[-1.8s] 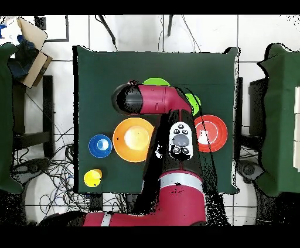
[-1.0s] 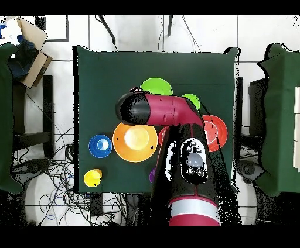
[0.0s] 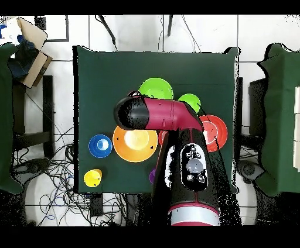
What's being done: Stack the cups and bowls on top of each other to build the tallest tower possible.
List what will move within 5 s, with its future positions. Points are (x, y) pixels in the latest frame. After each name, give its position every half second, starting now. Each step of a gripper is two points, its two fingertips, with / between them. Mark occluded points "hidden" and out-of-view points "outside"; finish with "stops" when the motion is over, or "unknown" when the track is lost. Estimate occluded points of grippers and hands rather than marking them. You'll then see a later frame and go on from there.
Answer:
gripper: (141, 97)/(149, 104) (140, 100)/(148, 106) (137, 116)/(145, 123) (134, 133)/(142, 139) (123, 141)/(131, 147) (98, 143)/(107, 148) (84, 145)/(93, 149) (84, 148)/(92, 152) (91, 149)/(99, 154) (95, 148)/(102, 153) (95, 148)/(102, 153)

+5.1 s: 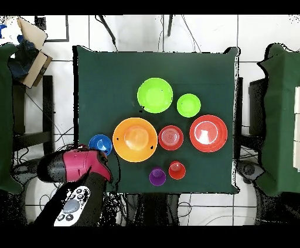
gripper: (95, 148)/(102, 153) (89, 151)/(96, 156) (87, 152)/(95, 158) (88, 153)/(95, 159) (90, 158)/(96, 164) (88, 162)/(95, 168) (85, 163)/(92, 168) (83, 162)/(90, 168) (84, 161)/(91, 166) (85, 166)/(91, 171) (86, 174)/(93, 179)

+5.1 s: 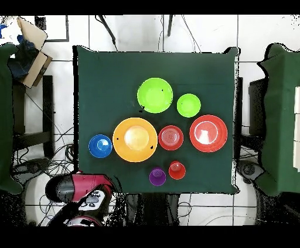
gripper: (88, 177)/(94, 182) (87, 176)/(94, 181) (84, 176)/(91, 182) (84, 177)/(91, 182) (84, 177)/(91, 182) (87, 177)/(94, 182) (93, 181)/(99, 187) (86, 194)/(91, 198) (83, 194)/(83, 194) (90, 183)/(90, 183) (95, 166)/(95, 166)

